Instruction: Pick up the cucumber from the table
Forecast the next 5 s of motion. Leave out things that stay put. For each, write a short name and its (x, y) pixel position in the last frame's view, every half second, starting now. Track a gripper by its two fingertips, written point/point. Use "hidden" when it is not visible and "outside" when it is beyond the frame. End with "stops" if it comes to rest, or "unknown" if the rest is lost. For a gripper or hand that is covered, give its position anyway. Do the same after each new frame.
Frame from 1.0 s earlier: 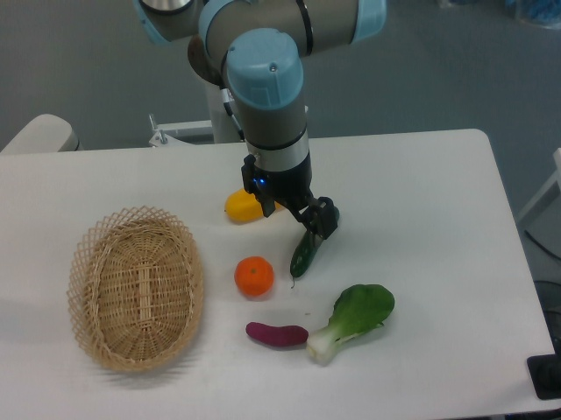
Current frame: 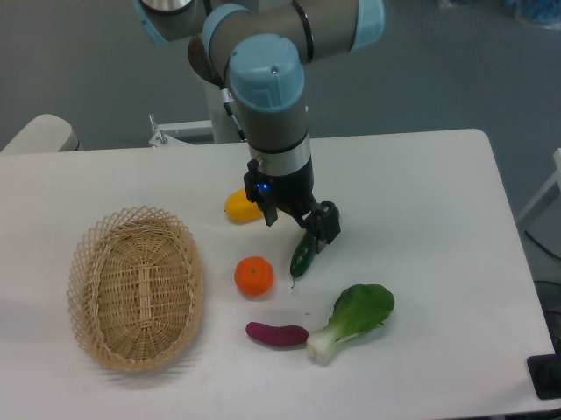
dark green cucumber: (314, 241) (314, 241) (314, 241) (314, 241) (314, 241) (314, 241) (312, 240) (316, 246) (318, 255) (301, 249) (292, 246)
gripper: (319, 247)/(275, 222) (301, 253)/(257, 232) (309, 267)/(264, 250) (343, 259)/(303, 238) (337, 246)/(297, 230) (330, 246)/(290, 229) (317, 243)/(301, 236) (316, 247)/(313, 245) (320, 261)/(318, 260) (297, 249)/(294, 248) (290, 246)/(287, 244)

